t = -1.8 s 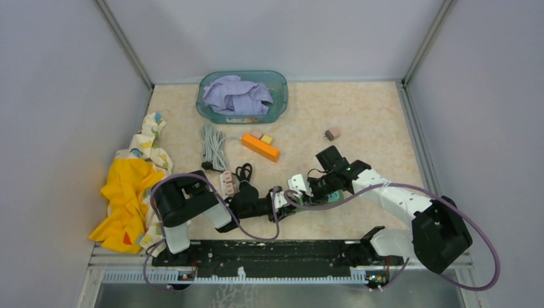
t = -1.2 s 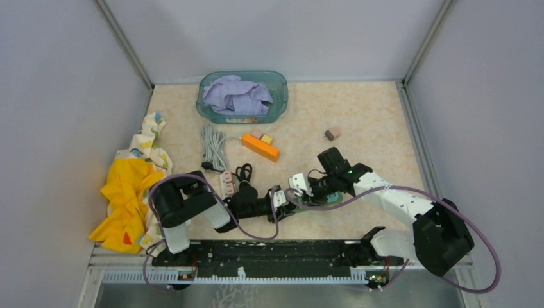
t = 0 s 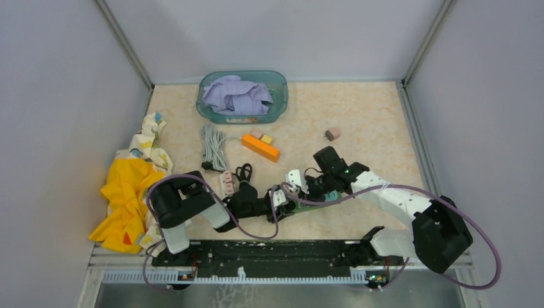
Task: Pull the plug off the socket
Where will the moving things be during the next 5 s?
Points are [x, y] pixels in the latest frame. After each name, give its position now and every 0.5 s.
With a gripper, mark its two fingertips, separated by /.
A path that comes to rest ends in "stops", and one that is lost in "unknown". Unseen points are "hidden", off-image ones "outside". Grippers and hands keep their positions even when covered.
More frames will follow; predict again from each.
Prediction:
green plug adapter: [303, 203] [303, 203] [303, 203] [303, 203] [303, 202] [303, 202] [303, 203] [303, 202] [303, 202] [305, 191] [309, 177]
robot's right gripper: [299, 204]/[298, 197] [299, 206]/[297, 200] [299, 207]/[297, 201] [299, 204]/[298, 198] [297, 207]/[296, 201] [300, 208]/[298, 202] [299, 204]/[298, 198] [297, 207]/[296, 201] [297, 205]/[295, 199] [296, 202]/[294, 196] [306, 179]/[306, 173]

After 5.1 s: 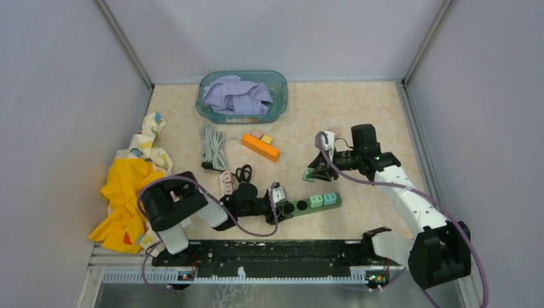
green plug adapter: [309, 174] [311, 153] [323, 147] [339, 151] [346, 153] [346, 153] hidden [346, 153] [346, 153] hidden hidden
robot's left gripper: [289, 203]/[293, 215] [285, 198]/[292, 215] [282, 191]/[290, 211] [271, 193]/[280, 215] [269, 192]/[277, 214] [266, 195]/[274, 214] [260, 190]/[271, 205] [268, 185]/[279, 208] [276, 183]/[286, 206] [279, 188]/[286, 212] [291, 192]/[294, 217]
robot's right gripper: [306, 174]/[307, 168] [307, 145]/[309, 141] [324, 138]/[328, 138] [342, 143]/[349, 148] [343, 138]/[355, 144] [327, 142]/[334, 130] [321, 180]/[325, 160] [318, 204]/[315, 184] [315, 213]/[311, 199] [313, 207]/[312, 201] [313, 207]/[311, 200]

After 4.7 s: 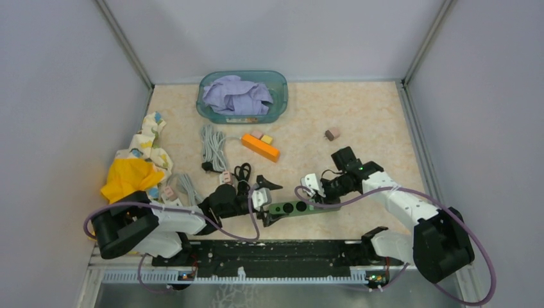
robot's left gripper: [283, 188]/[289, 213] [293, 194]/[295, 219] [299, 197]/[301, 215] [299, 201]/[300, 214] [296, 202]/[298, 214] stops
robot's right gripper: [313, 207]/[311, 201] [313, 207]/[311, 201] [312, 207]/[311, 201] [311, 207]/[309, 200] [307, 207]/[306, 201] [308, 206]/[306, 200] [303, 206]/[302, 200] [305, 208]/[303, 202] [304, 203]/[303, 197] [305, 206]/[303, 200] [303, 198]/[302, 191]

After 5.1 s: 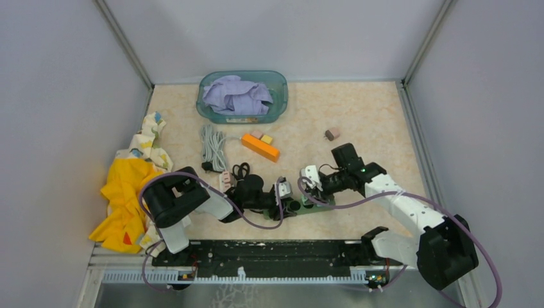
green plug adapter: [309, 200] [314, 186] [320, 172] [328, 161] [331, 159] [334, 157] [336, 155] [335, 148] [334, 143] stops
robot's left gripper: [294, 201]/[296, 213] [293, 201]/[296, 212] [284, 194]/[292, 213] [283, 139]/[298, 152] [281, 101]/[295, 102] [278, 103]/[294, 106] [260, 178]/[274, 190] [257, 180]/[268, 195] [264, 187]/[273, 204] stops
robot's right gripper: [304, 201]/[303, 194] [304, 198]/[303, 191] [316, 173]/[317, 167] [326, 156]/[329, 151] [329, 157]/[332, 152] [329, 157]/[332, 152] [334, 149]/[339, 148] [333, 137]/[338, 138] [333, 139]/[345, 139] [323, 138]/[332, 129] [319, 166]/[322, 149]

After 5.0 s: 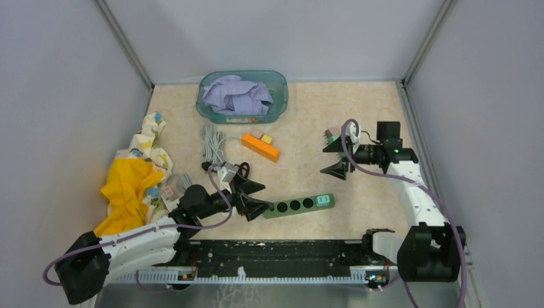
robot's left gripper: [265, 187]/[273, 204] [266, 186]/[273, 203] [268, 186]/[276, 203] [268, 185]/[276, 202] [268, 185]/[276, 201] [267, 186]/[276, 202] [269, 187]/[278, 204] [289, 198]/[295, 223] [298, 198]/[301, 217] [298, 203]/[300, 216] [297, 203]/[299, 216]
robot's right gripper: [320, 170]/[322, 151] [320, 199]/[320, 176] [322, 199]/[322, 175] [322, 200]/[322, 176] [322, 203]/[320, 180] [321, 207]/[319, 193] [320, 205]/[318, 198] [316, 208]/[313, 202] stops

